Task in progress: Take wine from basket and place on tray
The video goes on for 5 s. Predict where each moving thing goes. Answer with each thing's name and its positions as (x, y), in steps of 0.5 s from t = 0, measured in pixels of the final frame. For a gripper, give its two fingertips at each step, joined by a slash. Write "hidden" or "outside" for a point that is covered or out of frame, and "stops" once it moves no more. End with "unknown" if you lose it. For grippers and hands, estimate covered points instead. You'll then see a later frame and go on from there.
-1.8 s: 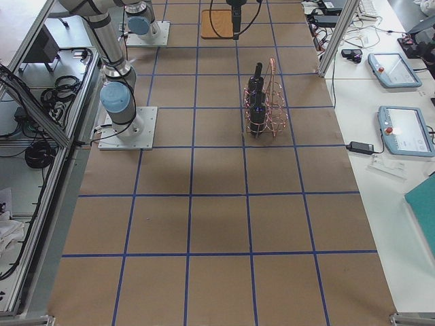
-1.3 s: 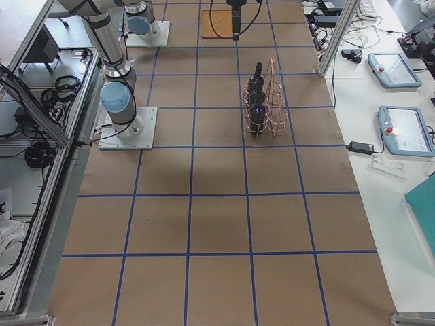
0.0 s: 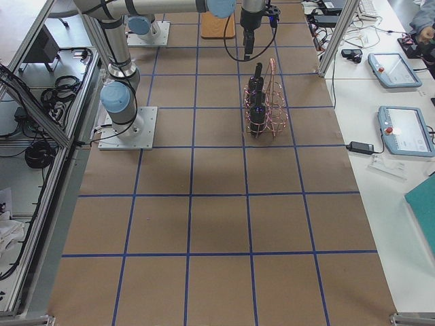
dark wine bottle: (257, 101) (257, 101) (257, 101) (257, 99) (258, 96) (259, 93) (258, 86) (251, 74) (242, 65) (232, 57) (225, 49)
robot's right gripper: (245, 46)/(246, 59) (253, 63)/(253, 77) (257, 70)/(257, 84) (259, 74)/(260, 86) (260, 78)/(261, 86) (261, 78)/(261, 83) (262, 60)/(262, 65) (247, 49)/(247, 54) (229, 49)/(228, 54) (228, 37)/(226, 41) (225, 28)/(223, 31)

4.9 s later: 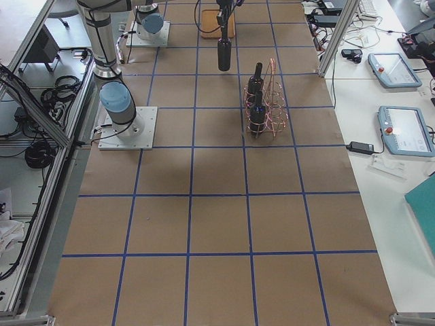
dark wine bottle: (224, 51) (226, 44) (229, 36) stops
robot's left gripper: outside outside outside outside outside outside outside outside outside/(231, 7) (230, 11)/(231, 20) (232, 16)/(233, 23)
robot's right gripper: (226, 30)/(224, 33) (227, 20)/(224, 23) (230, 16)/(227, 19) (231, 15)/(228, 19) (232, 13)/(227, 19) (239, 6)/(230, 16) (239, 10)/(232, 20) (232, 27)/(230, 38) (230, 32)/(228, 44) (233, 28)/(232, 41) (233, 27)/(231, 40)

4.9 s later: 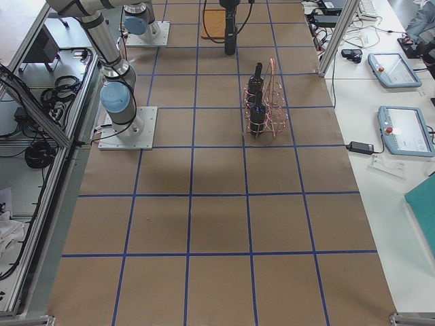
dark wine bottle: (230, 37) (230, 37) (230, 37) (230, 37) (231, 37) (231, 35) (233, 22) (229, 14) (222, 10) stops
robot's left gripper: (232, 14)/(233, 23) (232, 18)/(233, 24) (231, 18)/(232, 24) (230, 18)/(230, 24) (230, 19)/(231, 24) (231, 20)/(231, 23) (233, 10)/(233, 13) outside/(230, 0) outside stops

